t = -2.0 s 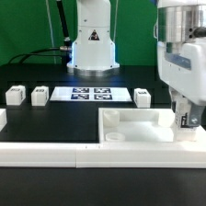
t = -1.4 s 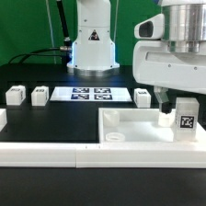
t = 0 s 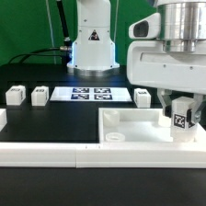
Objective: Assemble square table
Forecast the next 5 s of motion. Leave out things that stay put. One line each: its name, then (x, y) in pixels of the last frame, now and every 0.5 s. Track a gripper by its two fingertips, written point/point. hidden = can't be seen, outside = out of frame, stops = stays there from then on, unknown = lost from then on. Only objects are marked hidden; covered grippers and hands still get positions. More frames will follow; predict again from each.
white table leg: (183, 120) (185, 120) (185, 120) (185, 120) (185, 120) (181, 120) (174, 119) stops
white square tabletop: (147, 129) (147, 129) (147, 129) (147, 129) (147, 129) (143, 128) (139, 127) stops
gripper: (174, 117)/(189, 121) (181, 115)/(182, 120) (179, 113)/(184, 121) (173, 109)/(199, 117) (164, 116)/(204, 120) (173, 117)/(193, 120) (164, 117)/(181, 120) (161, 116)/(181, 121) (161, 105)/(197, 110) (165, 88)/(202, 91) (165, 89)/(202, 92)

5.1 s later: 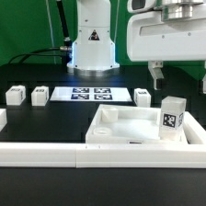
gripper: (165, 90)/(201, 92) (159, 86)/(195, 86) (156, 90)/(193, 90) (149, 93)/(185, 93) (147, 91)/(180, 91) (135, 96)/(167, 97) (140, 95)/(170, 95) (136, 93)/(166, 93) (131, 87)/(161, 87) (127, 87)/(157, 88) (128, 92)/(156, 94)

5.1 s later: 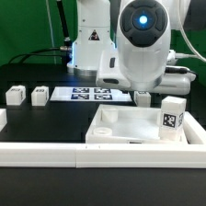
white table leg: (142, 98) (142, 98) (142, 98) (141, 97) (139, 97) (132, 83) (124, 66) (117, 45) (120, 50) (113, 57) (108, 68)
gripper: (129, 92)/(156, 94) (127, 92)/(154, 95) (128, 95)/(155, 98) (131, 97)/(150, 99) (134, 97)/(146, 99) (129, 90)/(141, 91) (117, 68)/(131, 69) (109, 41)/(125, 41) (112, 44)/(129, 43) (104, 48)/(123, 48) (102, 50)/(121, 50)

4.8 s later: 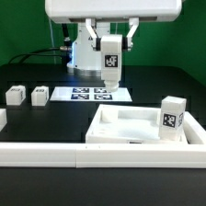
white table leg: (111, 62) (104, 76) (103, 95) (104, 101) (106, 108) (107, 112) (108, 114) stops
gripper: (103, 50)/(122, 50) (97, 62)/(116, 62) (95, 82)/(113, 84) (99, 90)/(117, 91) (98, 94)/(116, 95) (100, 102)/(118, 104) (99, 102)/(122, 104) (91, 102)/(131, 105) (80, 98)/(120, 102) (79, 88)/(121, 86) (88, 93)/(129, 90)

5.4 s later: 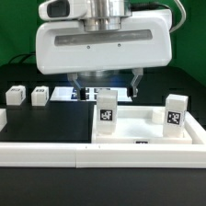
white table leg: (175, 117) (176, 116) (177, 115) (181, 117) (185, 119) stops
white square tabletop: (140, 126) (140, 126) (141, 126) (143, 127) (146, 129) stops
white table leg: (107, 114) (108, 114) (110, 113) (113, 115) (116, 116) (117, 117) (117, 117) (117, 117) (119, 117) (119, 116) (114, 116)
gripper: (86, 100)/(127, 97) (91, 102)/(132, 100) (102, 101)/(121, 100) (105, 103)/(121, 104) (112, 104)/(121, 107) (119, 102)/(127, 109) (111, 104)/(142, 109) (103, 107)/(143, 108) (106, 110)/(147, 107) (111, 109)/(130, 109) (103, 112)/(118, 113)

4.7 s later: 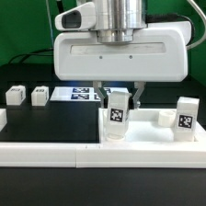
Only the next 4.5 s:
white table leg: (118, 116) (112, 117) (114, 117) (116, 118) (116, 118) (116, 118) (115, 117) (119, 117) (116, 118) (116, 118)
gripper: (111, 108)/(129, 109) (105, 112)/(116, 114) (122, 111)/(124, 115) (108, 109)/(131, 114) (101, 111)/(137, 112) (105, 116)/(136, 116) (110, 116)/(124, 118) (121, 115)/(123, 120) (117, 111)/(136, 120) (109, 114)/(145, 117)

